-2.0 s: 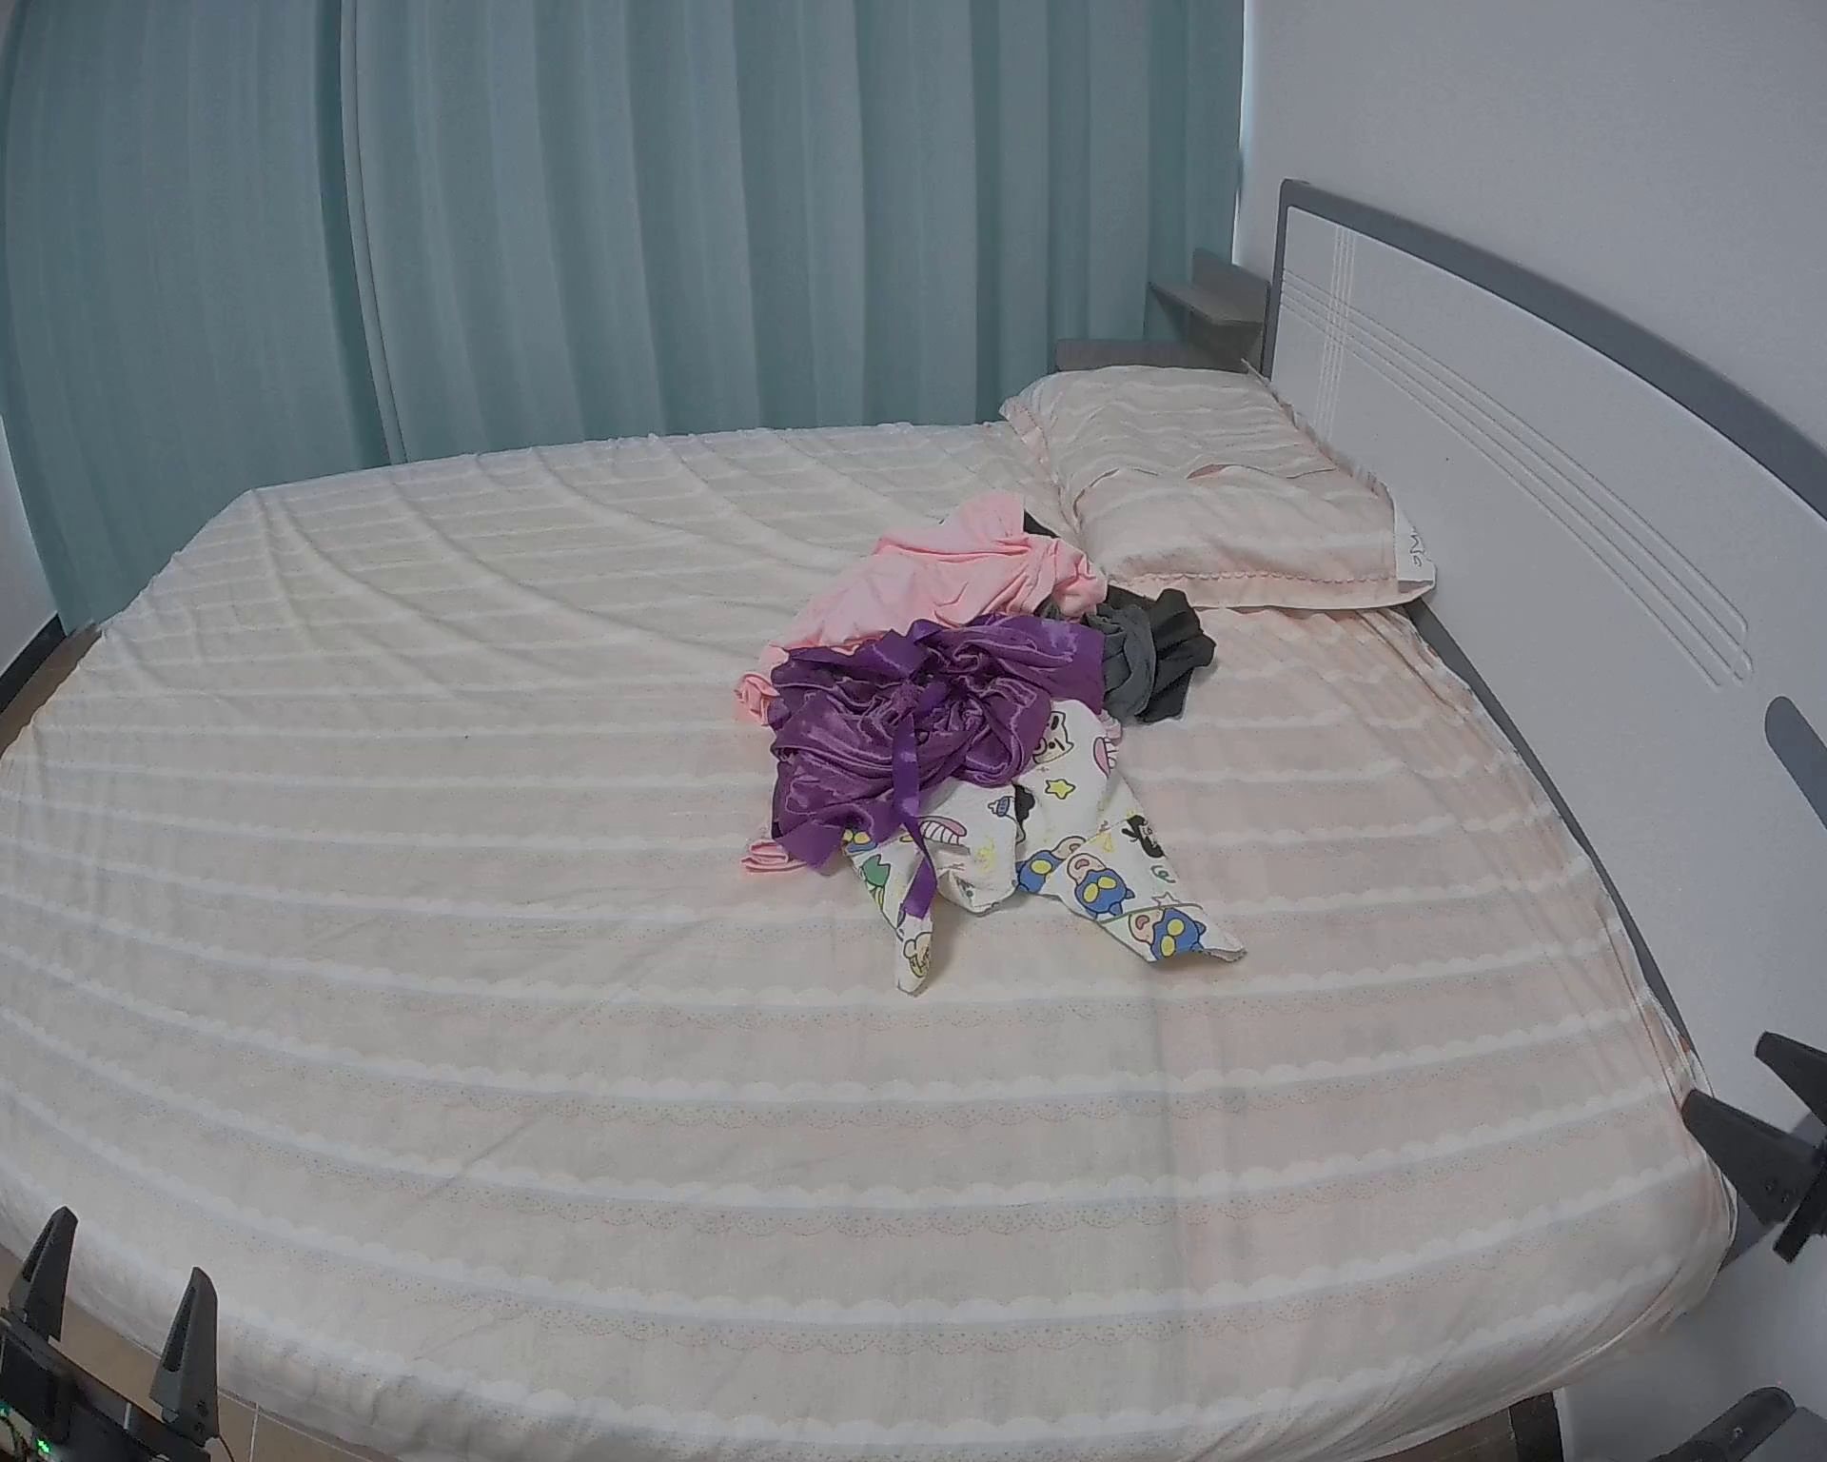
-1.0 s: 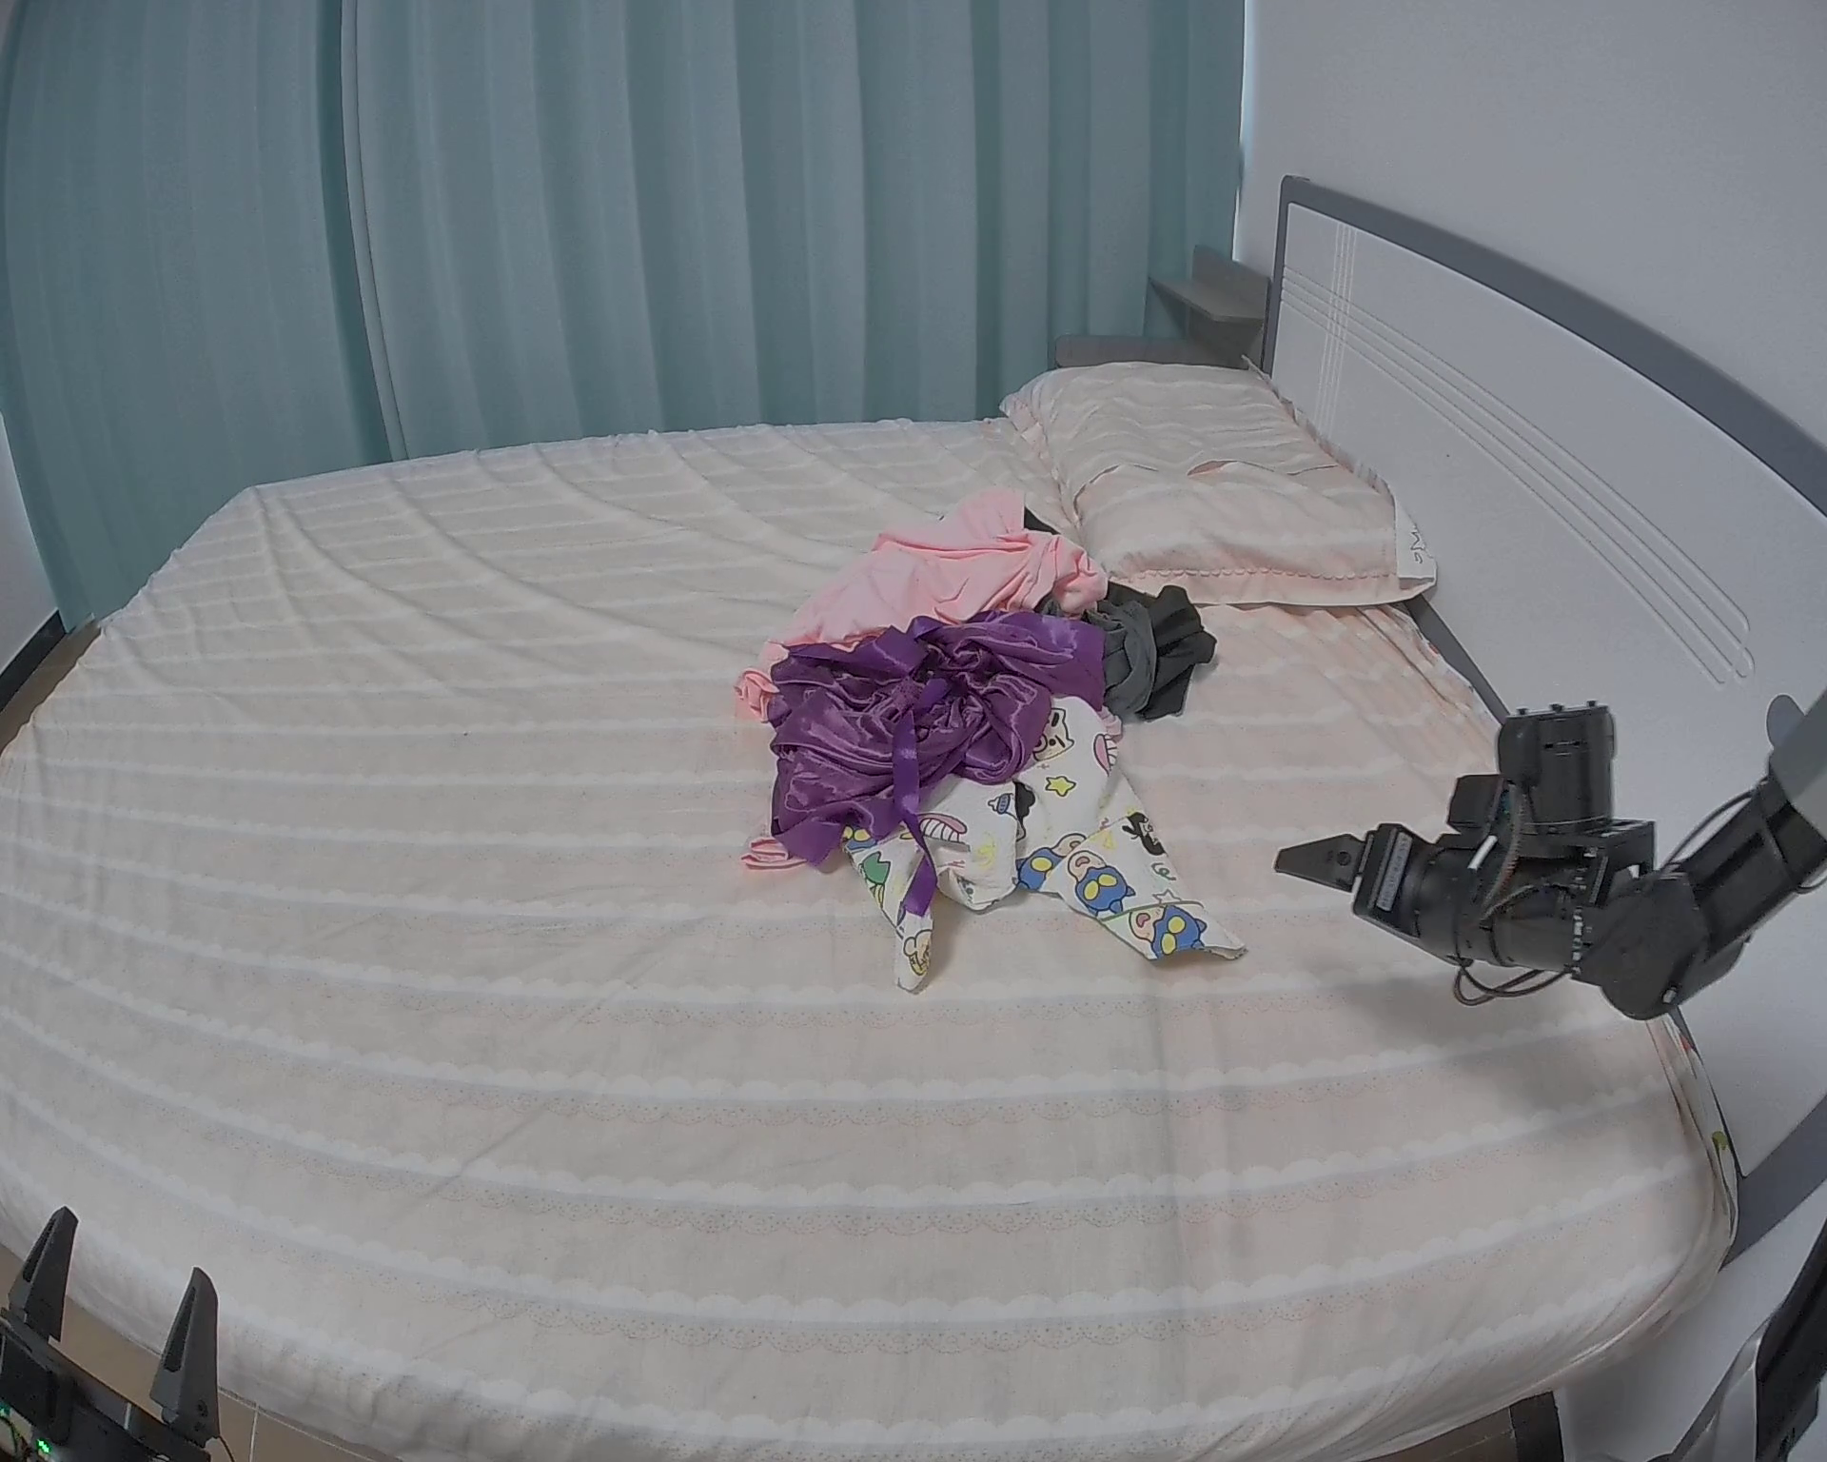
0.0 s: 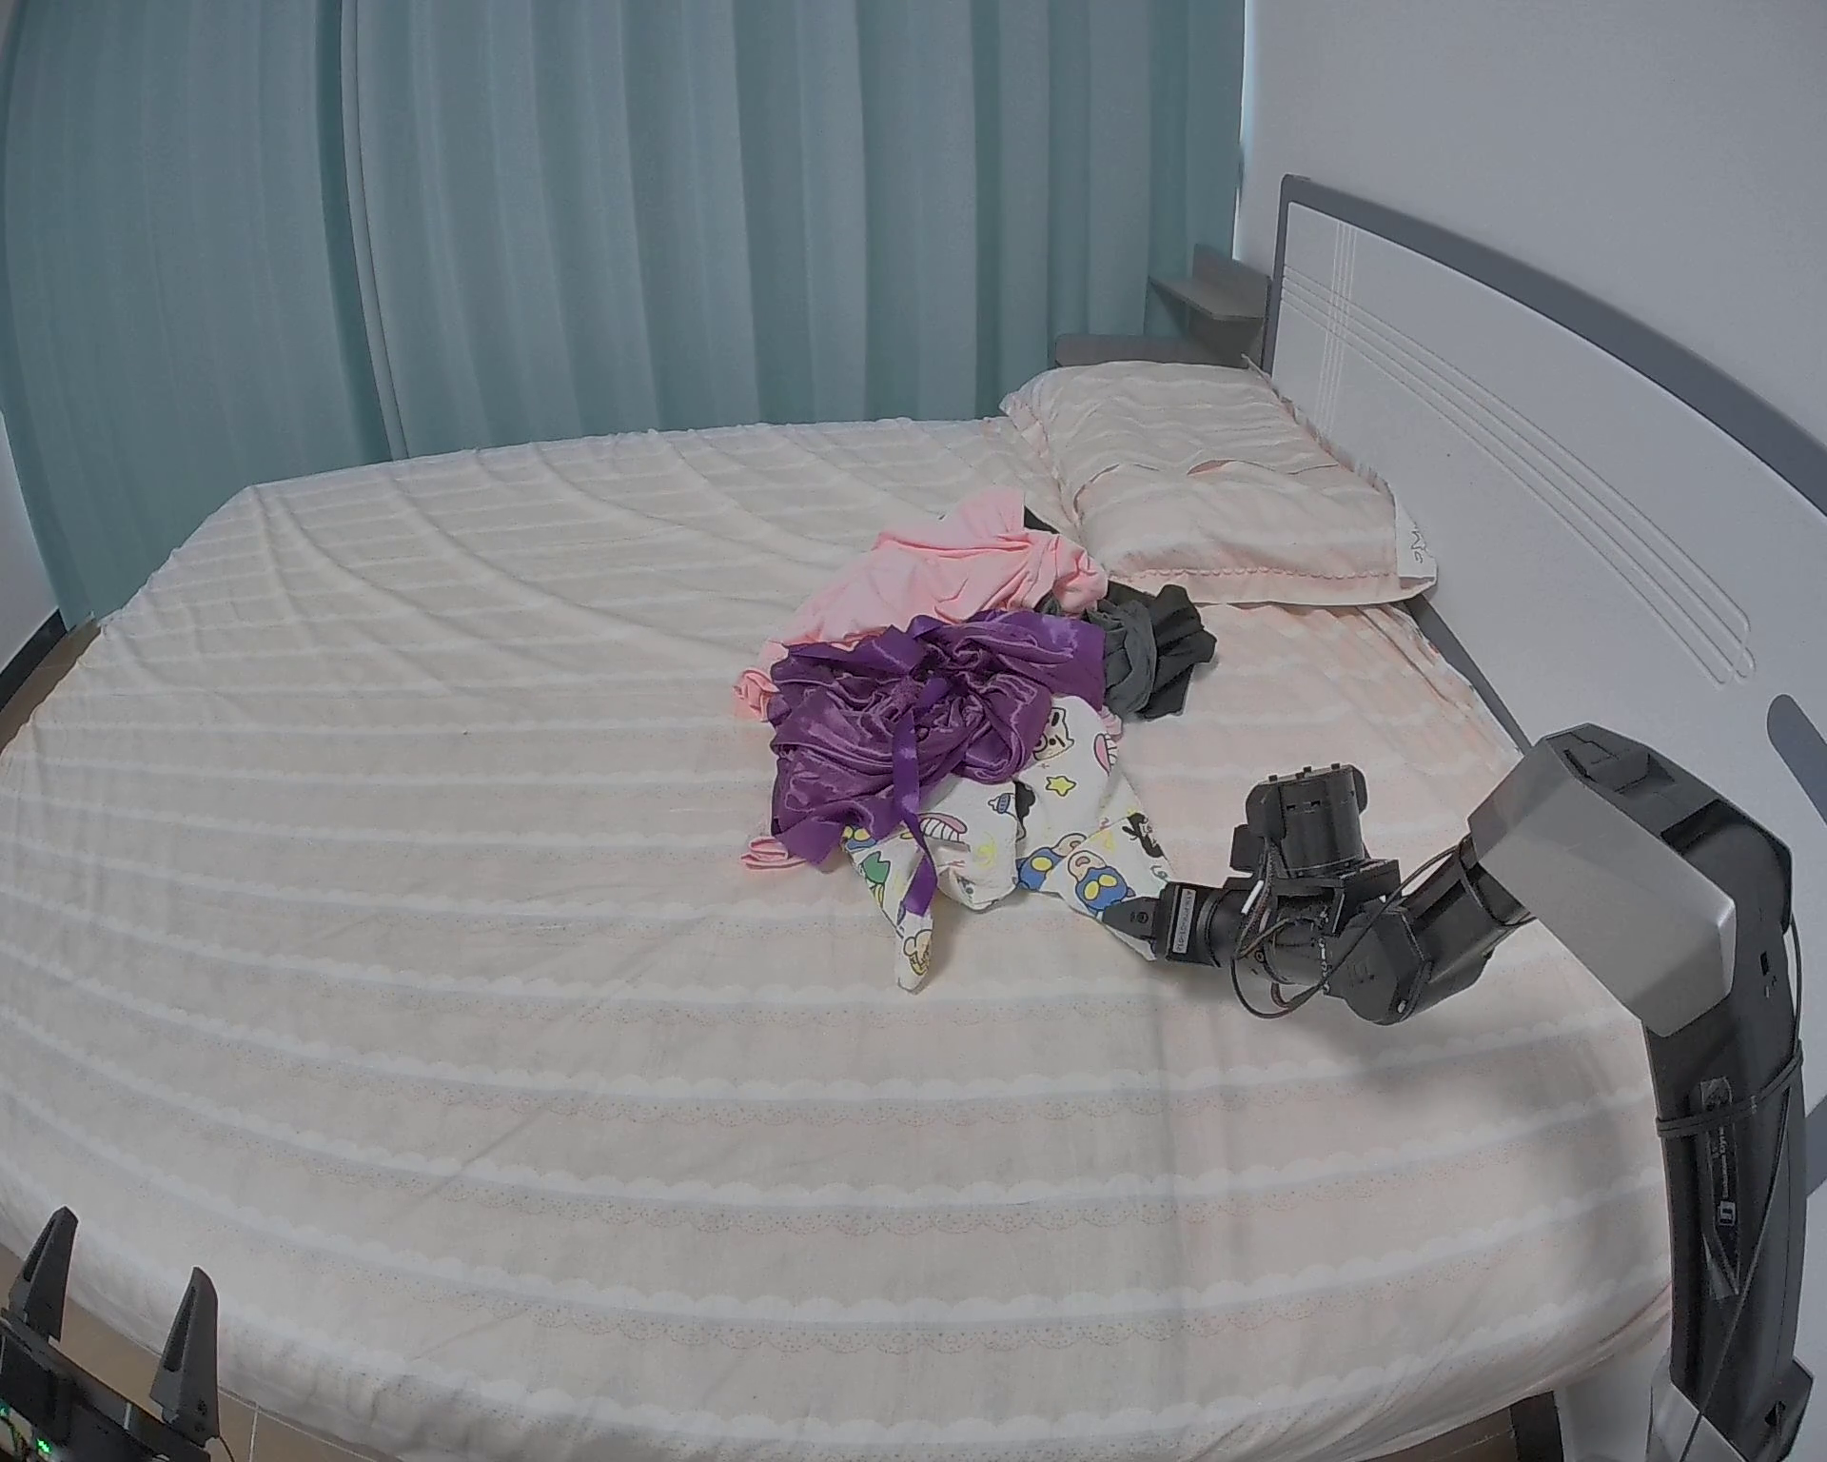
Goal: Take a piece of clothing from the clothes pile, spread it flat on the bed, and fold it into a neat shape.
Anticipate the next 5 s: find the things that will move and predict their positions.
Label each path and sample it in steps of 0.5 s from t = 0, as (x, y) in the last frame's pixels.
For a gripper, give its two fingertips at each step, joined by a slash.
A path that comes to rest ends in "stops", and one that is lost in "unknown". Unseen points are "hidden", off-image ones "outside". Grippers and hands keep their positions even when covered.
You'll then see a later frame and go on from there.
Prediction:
white cartoon-print pajama shirt: (1022, 828) (1048, 876) (1073, 923) (1099, 971) (1123, 958) (1146, 944) (1166, 932) (1173, 923) stops
purple satin garment: (919, 725) (935, 752) (952, 779) (968, 805) (967, 801) stops
robot's left gripper: (73, 1215)/(199, 1273) (73, 1215)/(199, 1272) (73, 1214)/(199, 1273) (72, 1209)/(202, 1275) (90, 1077)/(222, 1186) (391, 995)/(534, 1097) (768, 997)/(922, 1042) (929, 992)/(1068, 1014) (891, 967)/(1020, 980) (804, 972)/(922, 963) (863, 1005)/(986, 1006)
robot's right gripper: (1111, 914)/(1211, 929) (1171, 918)/(1177, 918) (1230, 1007)/(1235, 1008) (1331, 1124)/(1336, 1126) (1391, 1029)/(1393, 1031) (1455, 875)/(1455, 879) (1445, 892)/(1444, 896) (1432, 857)/(1432, 862) (1451, 763)/(1450, 770) (1476, 680)/(1474, 687) (1440, 725)/(1440, 731)

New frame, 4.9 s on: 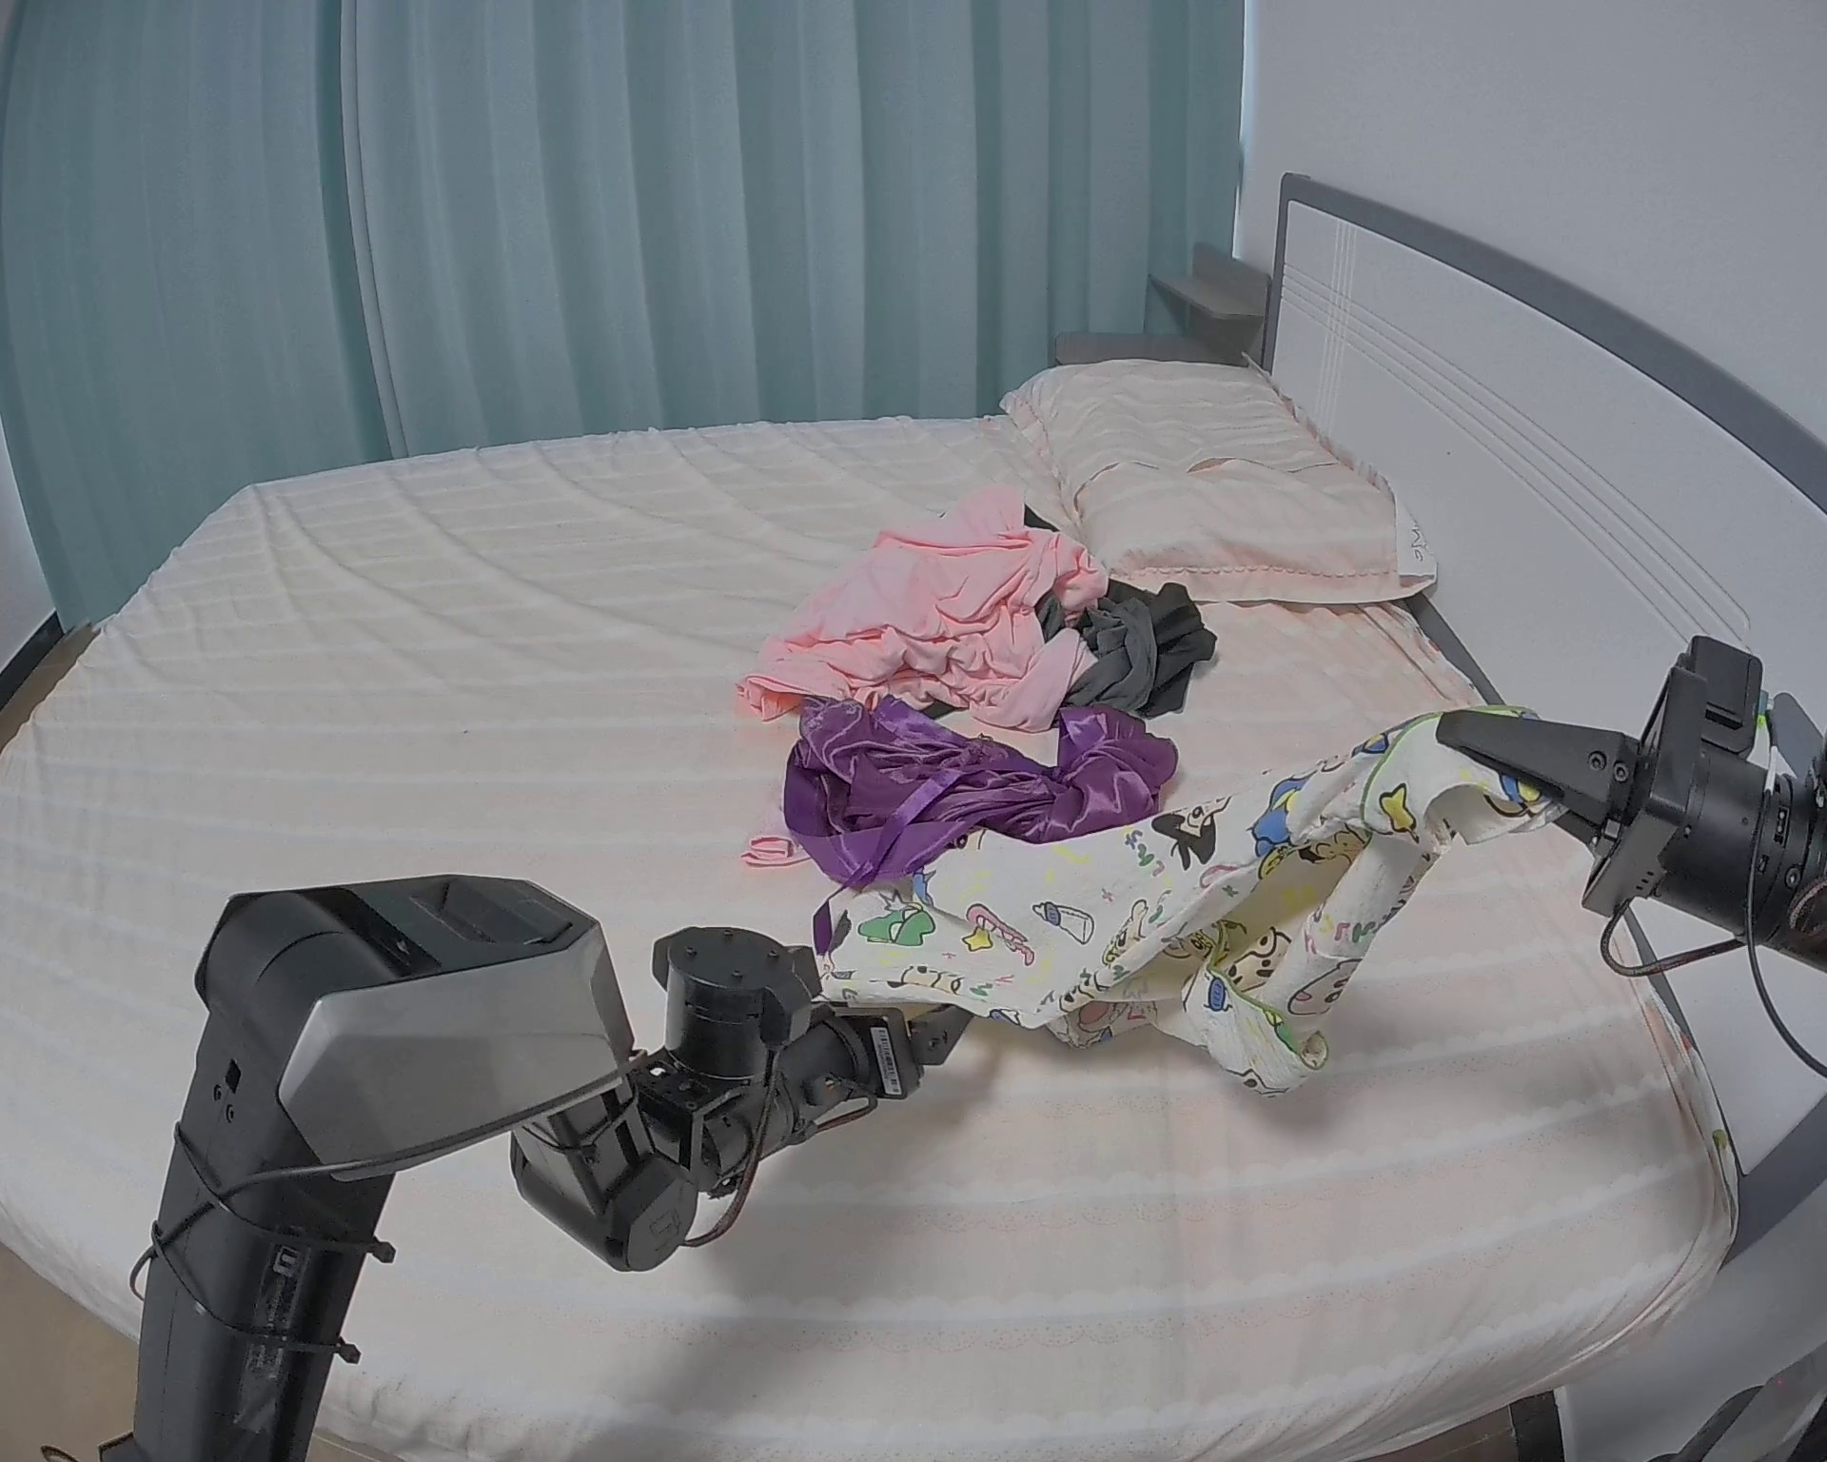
white cartoon-print pajama shirt: (1170, 908) (1163, 919) (1161, 929) (1166, 931) (1169, 925) (1173, 918) (1173, 912) (1180, 909) (1170, 919) (1156, 934) (1130, 925)
robot's left gripper: (842, 1001)/(963, 999) (933, 1012)/(949, 1012) (853, 1056)/(858, 1056) (804, 991)/(881, 992) (847, 998)/(969, 1031) (832, 1018)/(948, 1076) (853, 989)/(968, 1047) (905, 977)/(997, 1021) (925, 1021)/(931, 1023) (871, 1025)/(878, 1027) (800, 1067)/(807, 1069)

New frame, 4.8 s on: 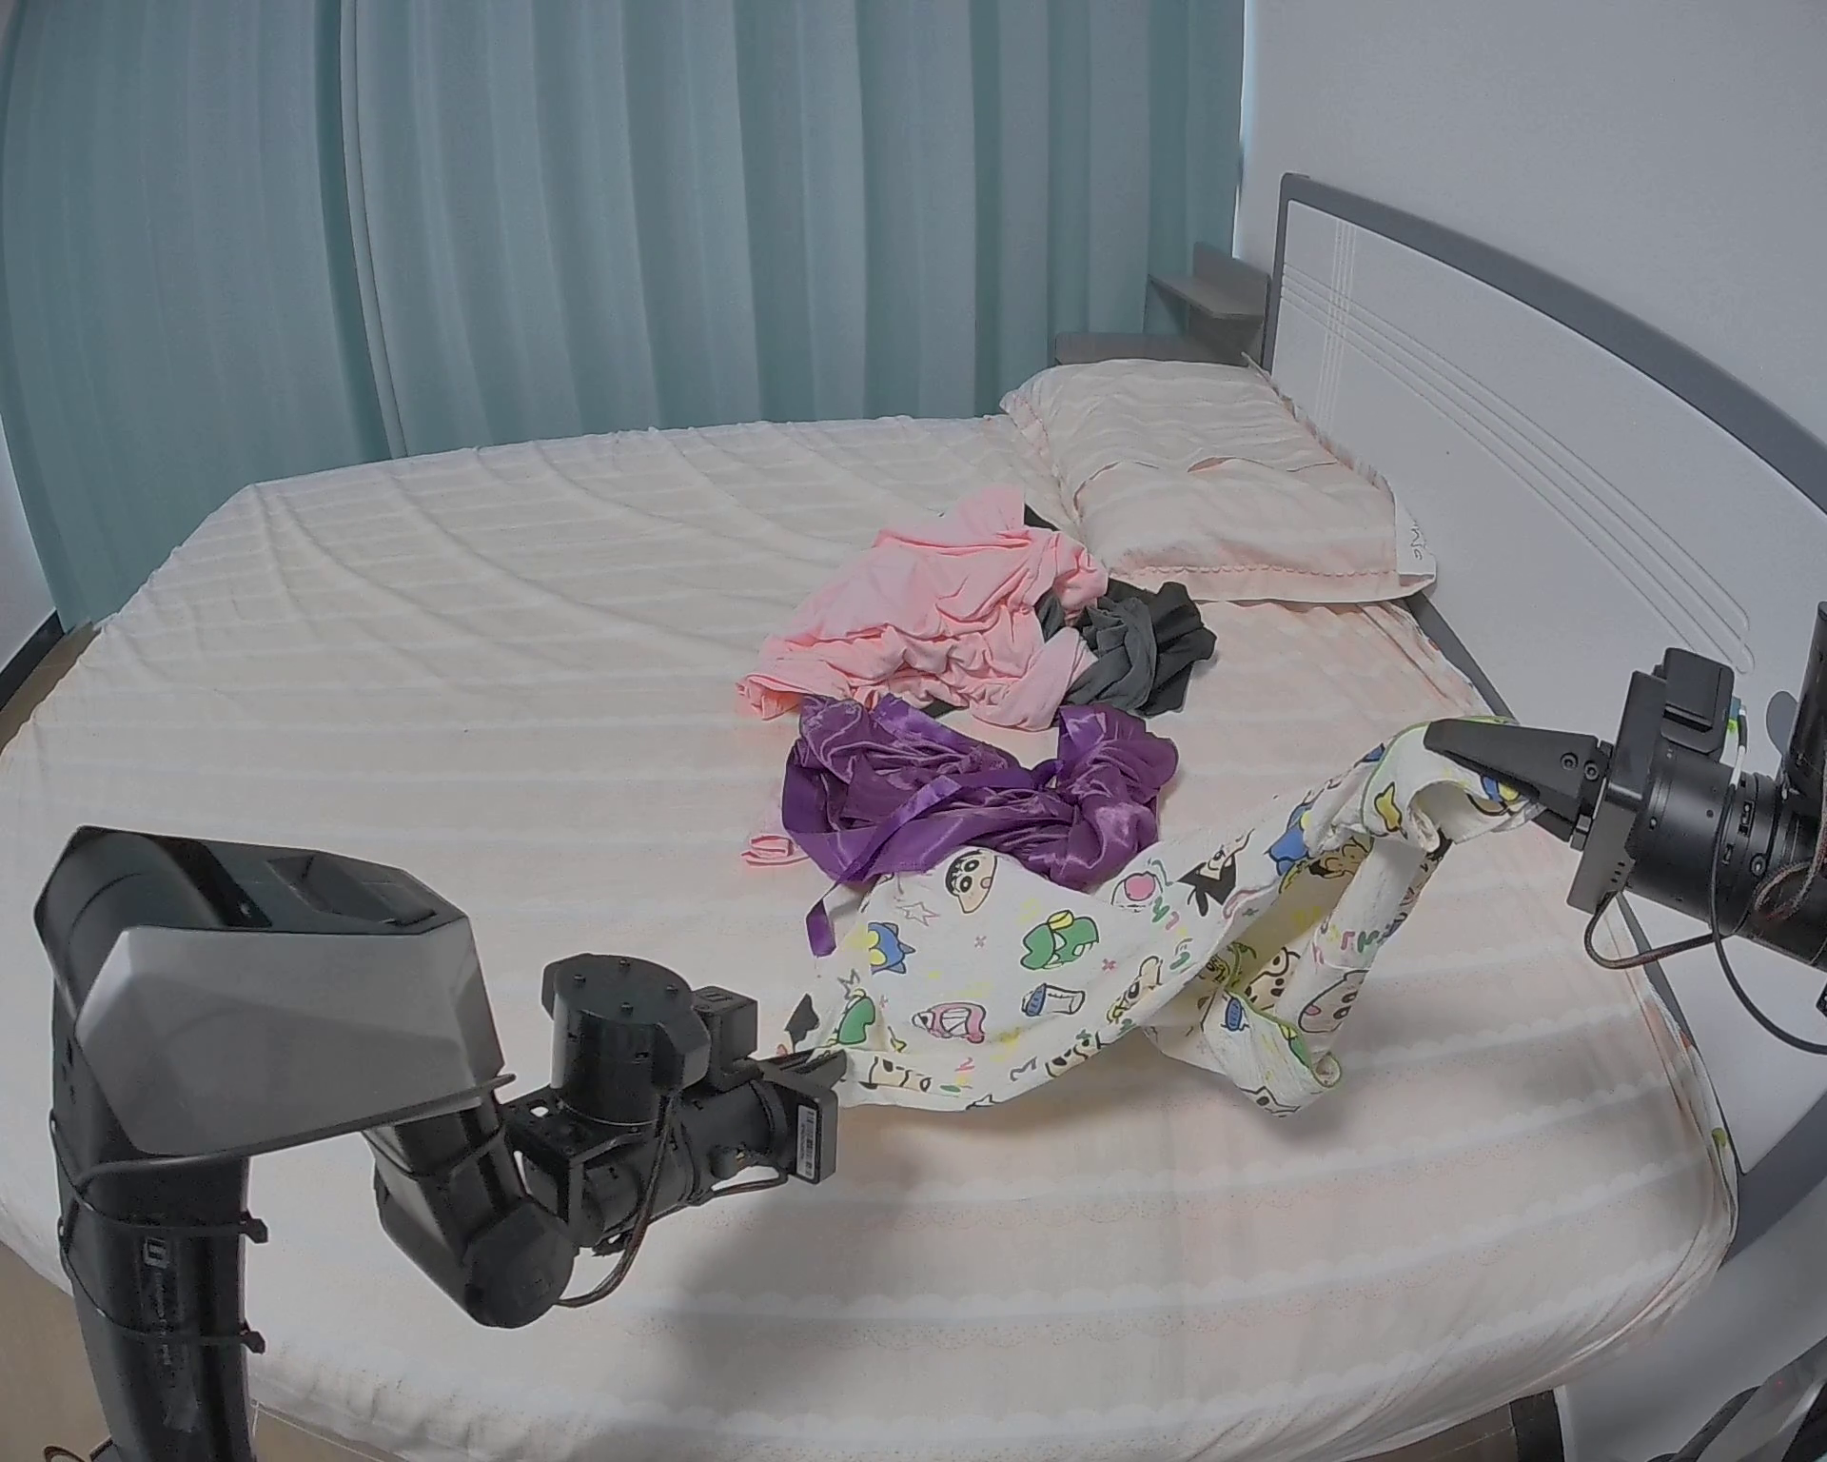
white cartoon-print pajama shirt: (1148, 942) (1105, 899) (1062, 857) (1017, 802) (999, 861) (999, 1002) (1005, 988) (1013, 963) (1025, 955) (1041, 948) (1050, 945)
purple satin garment: (968, 797) (968, 800) (968, 804) (968, 807) (968, 808) (968, 808) (965, 794) (969, 773) (1004, 768) (1098, 765) (1194, 764)
robot's left gripper: (833, 1055)/(839, 1056) (709, 985)/(716, 986) (604, 836)/(611, 836) (508, 620)/(515, 617) (509, 706)/(516, 703) (539, 907)/(546, 905) (540, 923)/(547, 921) (537, 915)/(544, 913) (519, 916)/(526, 913) (493, 882)/(500, 880) (484, 872)/(491, 870)
robot's right gripper: (1432, 733)/(1432, 739) (1425, 758)/(1426, 765) (1437, 683)/(1439, 689) (1496, 429)/(1498, 437) (1447, 649)/(1450, 655) (1414, 756)/(1417, 762) (1436, 761)/(1438, 766) (1436, 760)/(1438, 765) (1455, 743)/(1458, 749) (1462, 734)/(1464, 739) (1471, 713)/(1473, 719)

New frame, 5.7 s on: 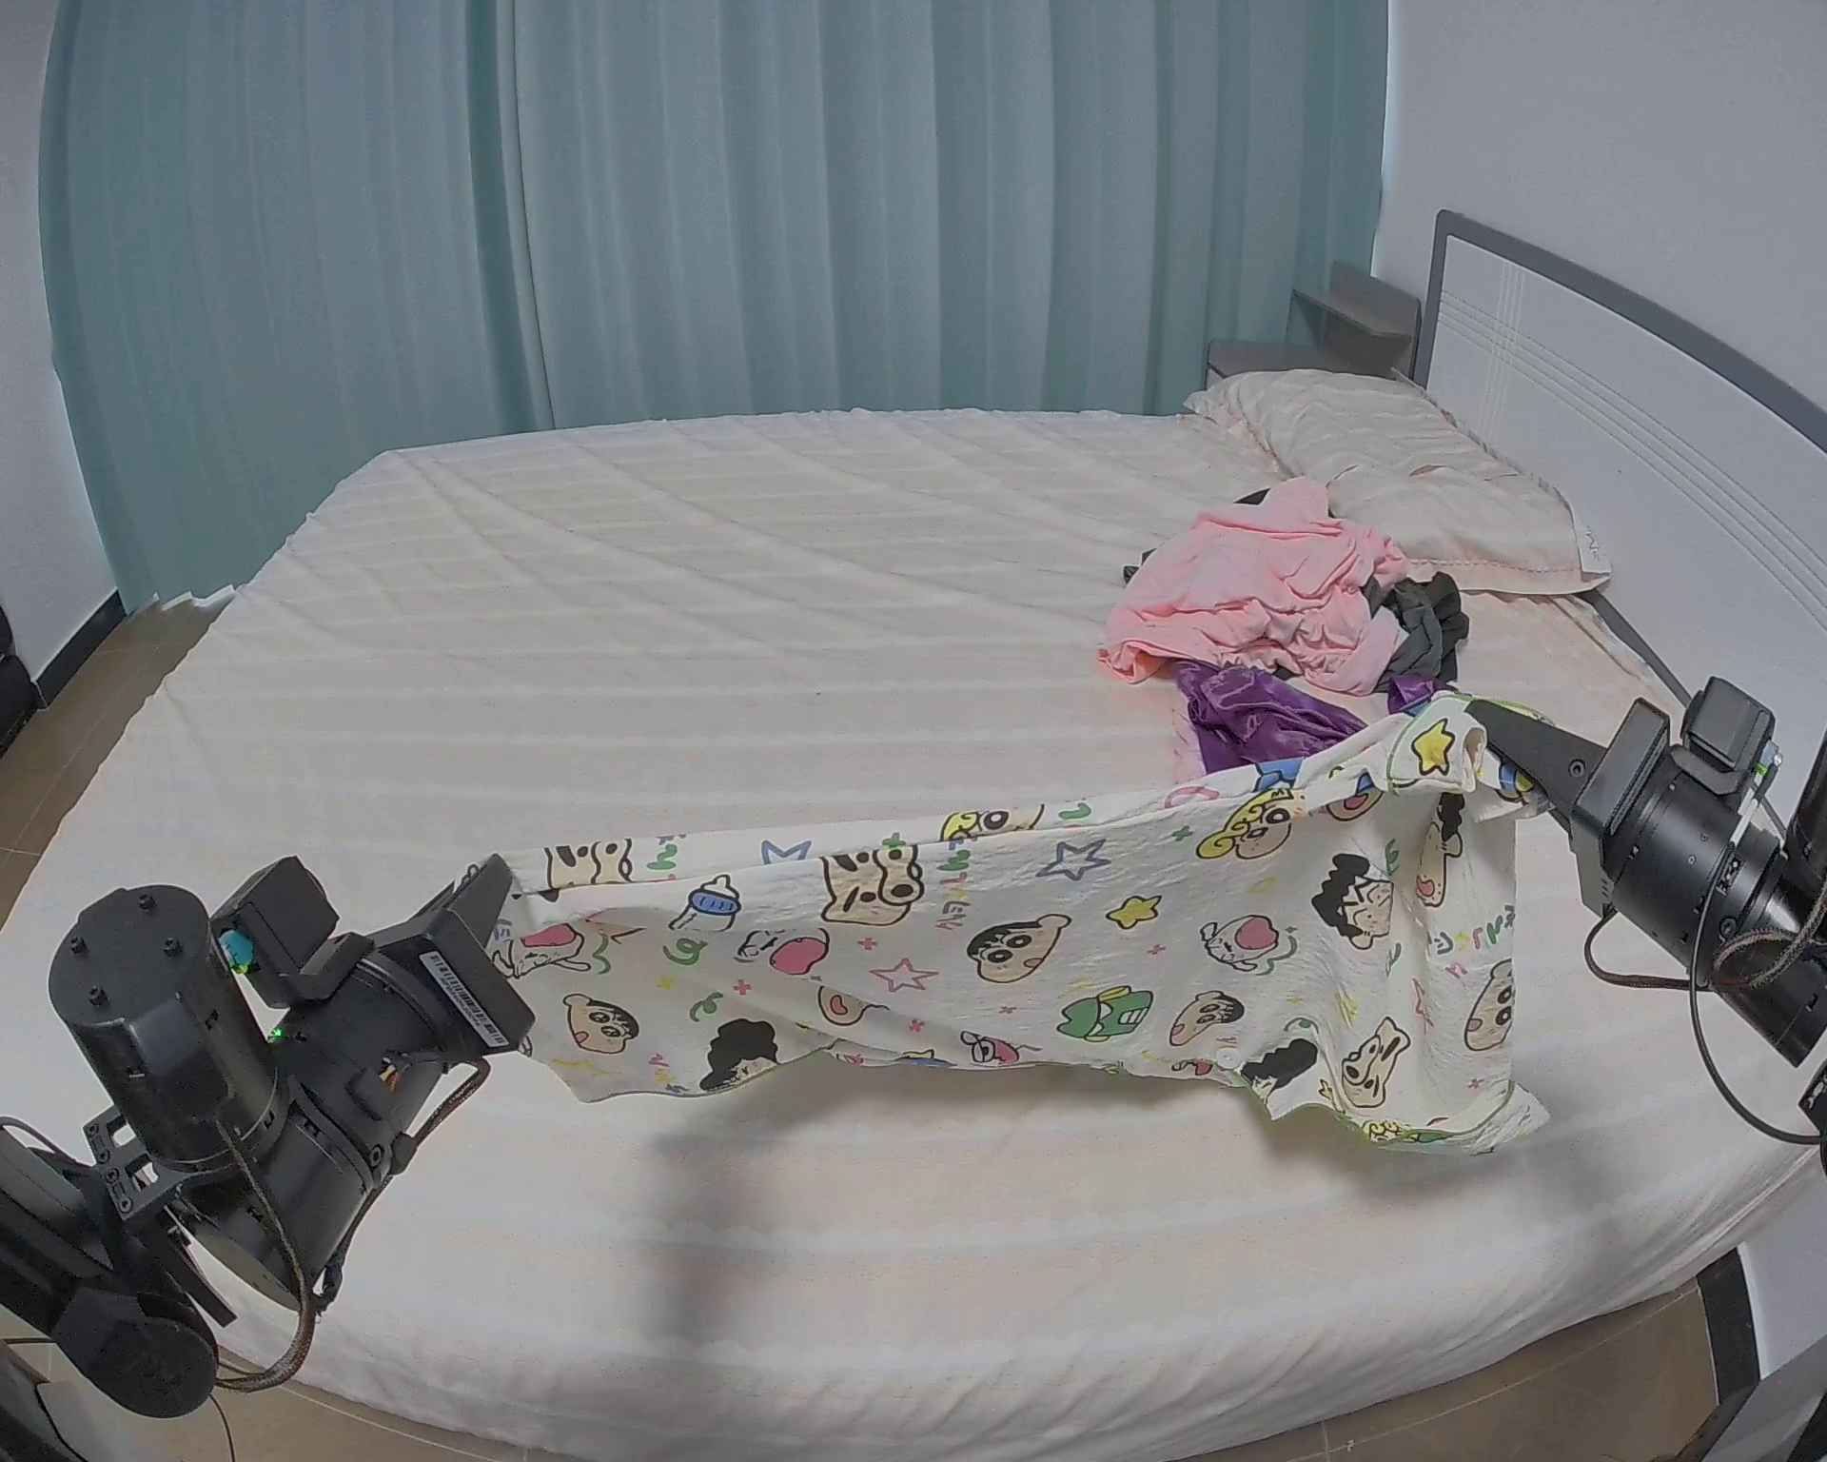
white cartoon-print pajama shirt: (1062, 942) (1071, 955) (1078, 961) (1055, 927) (1028, 915) (1023, 916) (999, 899) (983, 897) (973, 942) (985, 1002) (995, 1066)
purple satin garment: (1327, 762) (1383, 769) (1423, 767) (1394, 709) (1375, 664) (1373, 660) (1375, 663) (1384, 684) (1413, 740) (1449, 797) (1458, 813)
robot's left gripper: (487, 872)/(494, 870) (489, 873)/(496, 870) (527, 893)/(534, 891) (475, 852)/(481, 850) (386, 774)/(392, 772) (346, 663)/(352, 659) (429, 669)/(437, 665) (488, 603)/(496, 598) (552, 594)/(559, 591) (606, 668)/(612, 666) (634, 714)/(674, 699)
robot's right gripper: (1474, 711)/(1476, 717) (1475, 711)/(1478, 717) (1480, 721)/(1482, 726) (1542, 706)/(1542, 712) (1700, 659)/(1698, 664) (1707, 472)/(1705, 479) (1505, 441)/(1508, 448) (1427, 451)/(1431, 457) (1385, 442)/(1390, 449) (1340, 532)/(1343, 536) (1305, 579)/(1311, 585)

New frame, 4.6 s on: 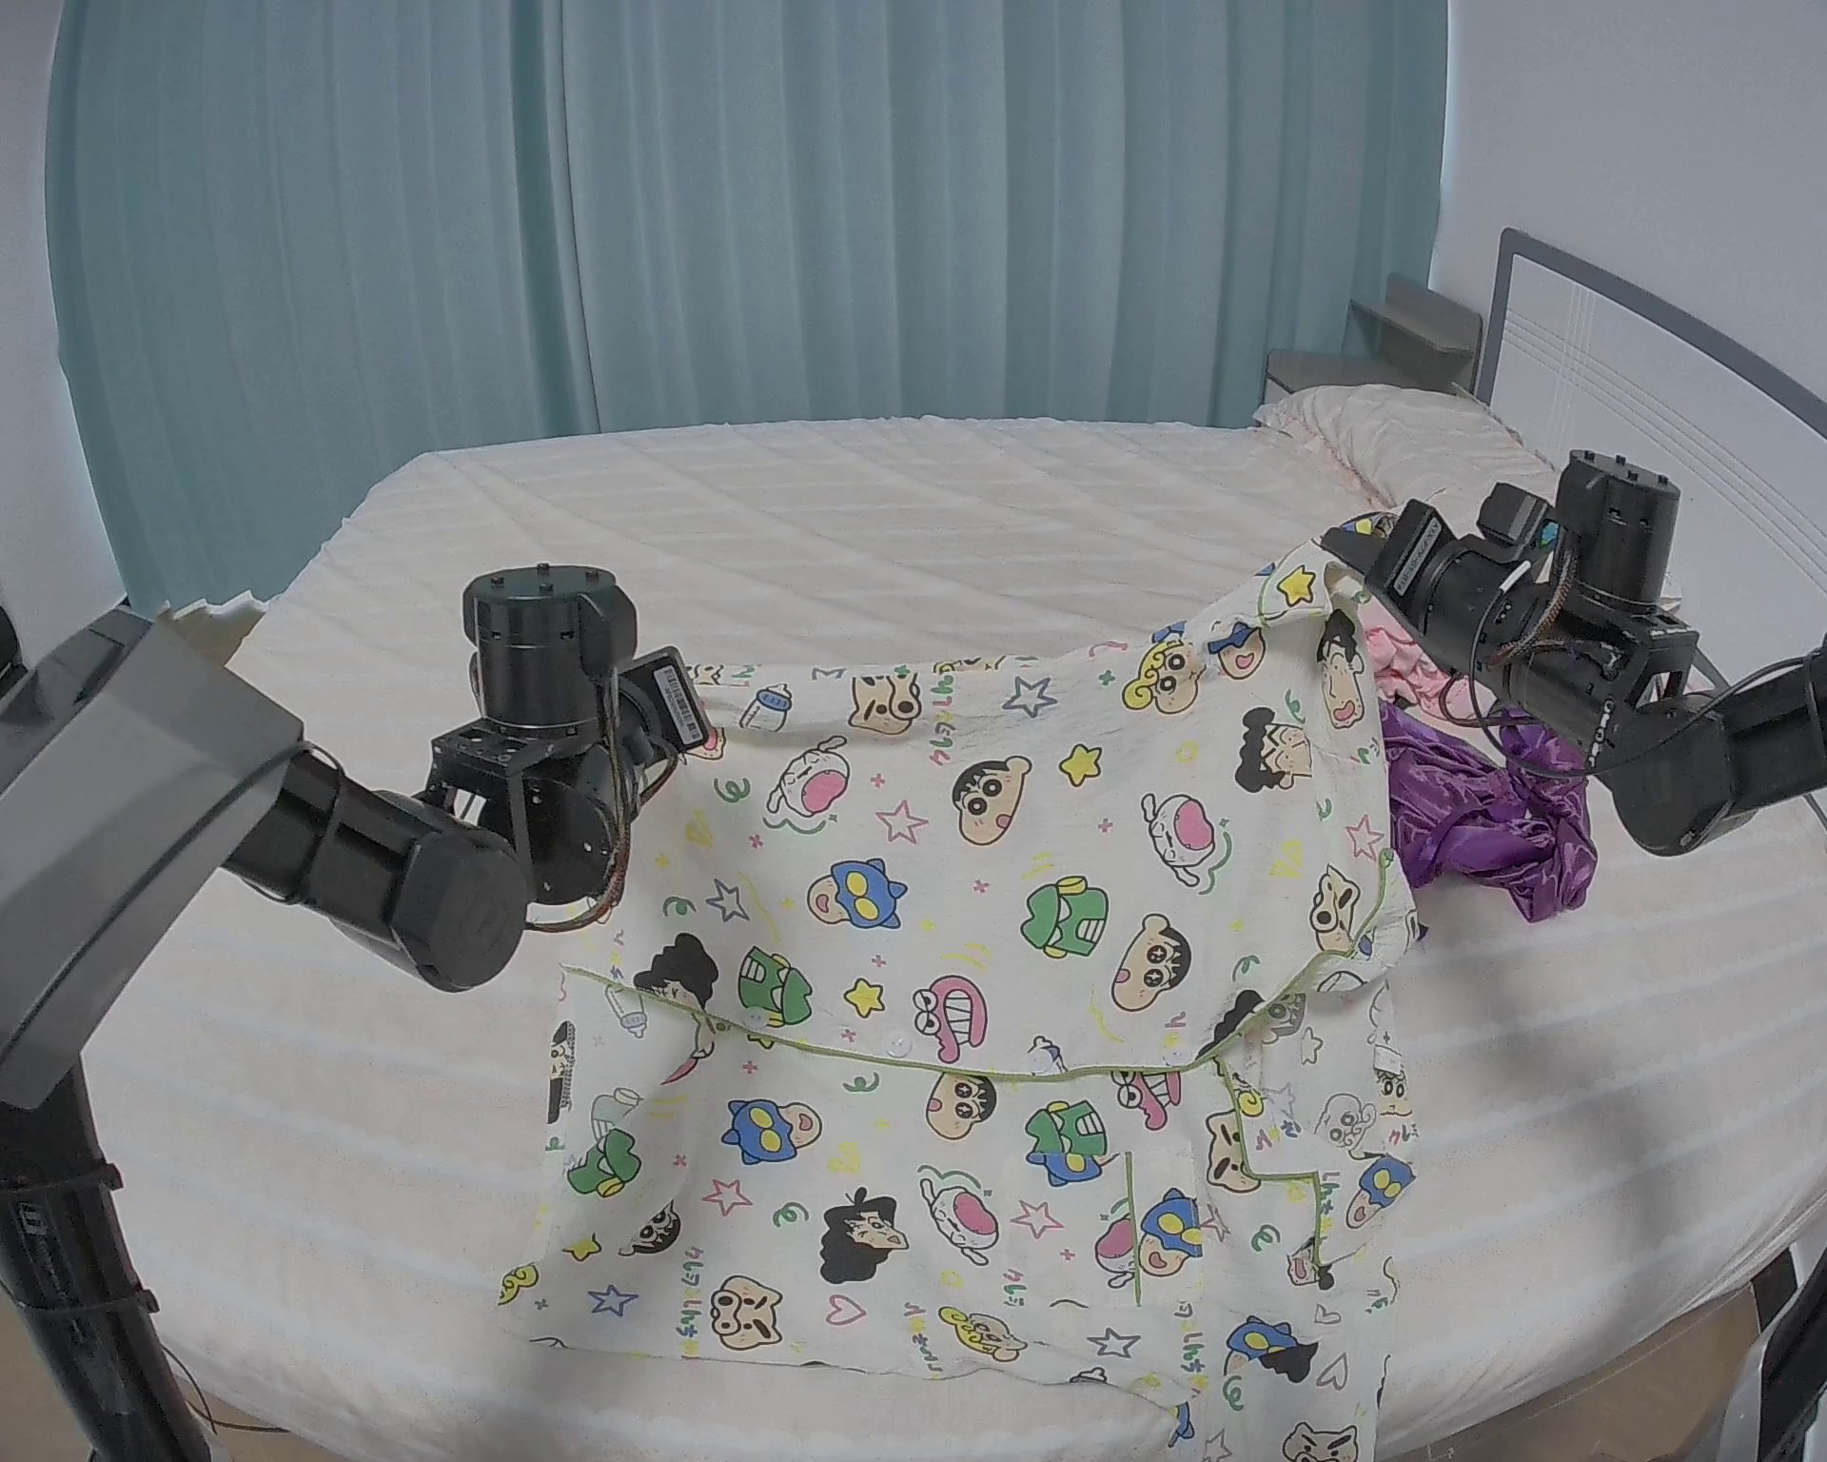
white cartoon-print pajama shirt: (988, 1014) (996, 1079) (988, 1114) stops
robot's left gripper: (618, 683)/(625, 681) (615, 723)/(705, 687) (589, 767)/(706, 709) (541, 862)/(662, 793) (526, 994)/(639, 914) (558, 1107)/(666, 1036) (541, 1163)/(650, 1097) (567, 1176)/(651, 1131) (584, 1123)/(589, 1120) (559, 1055)/(564, 1053) (526, 1071)/(531, 1068)
robot's right gripper: (1332, 541)/(1335, 545) (1287, 578)/(1311, 601) (1277, 620)/(1349, 697) (1363, 805)/(1430, 880) (1387, 956)/(1452, 1023) (1394, 999)/(1465, 1063) stops

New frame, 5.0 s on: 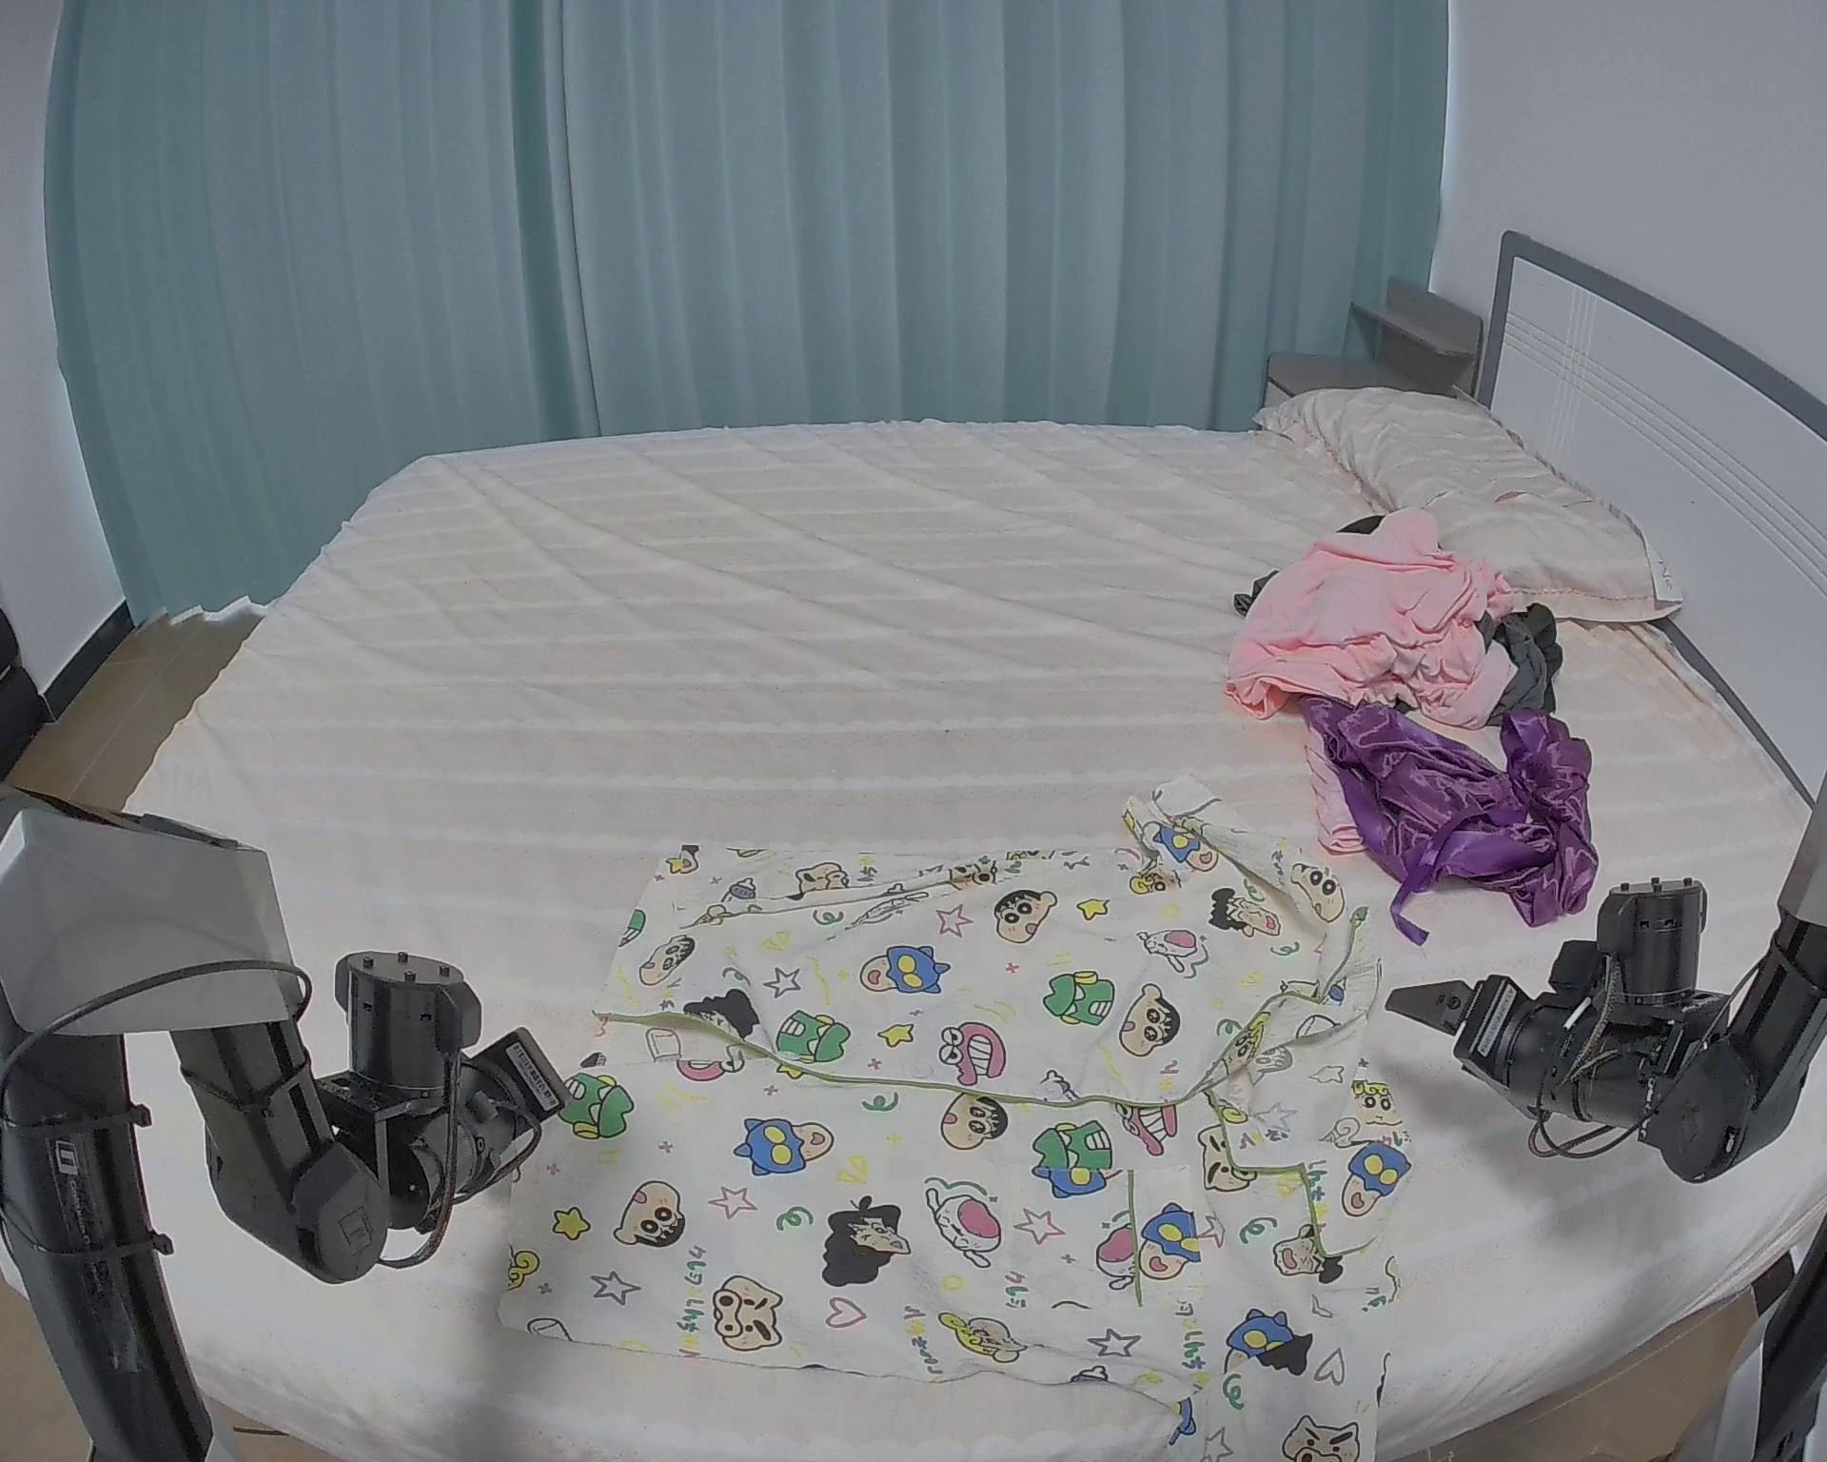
robot's left gripper: (526, 1071)/(531, 1068) (466, 1096)/(563, 1031) (460, 1091)/(554, 1024) (460, 1090)/(555, 1023) (459, 1090)/(555, 1024) (461, 1093)/(557, 1028) (460, 1094)/(557, 1029) (460, 1091)/(556, 1025) (459, 1090)/(556, 1025) (456, 1085)/(553, 1019) (460, 1075)/(558, 1008)
robot's right gripper: (1393, 1000)/(1467, 1061) (1394, 1036)/(1476, 1085) (1358, 1052)/(1453, 1079) (1349, 1061)/(1392, 1071) (1397, 1059)/(1402, 1061) (1486, 1036)/(1491, 1038) (1496, 1043)/(1501, 1045) (1428, 1021)/(1507, 1064) (1465, 1055)/(1469, 1057) (1513, 1025)/(1517, 1028) (1399, 904)/(1472, 971)

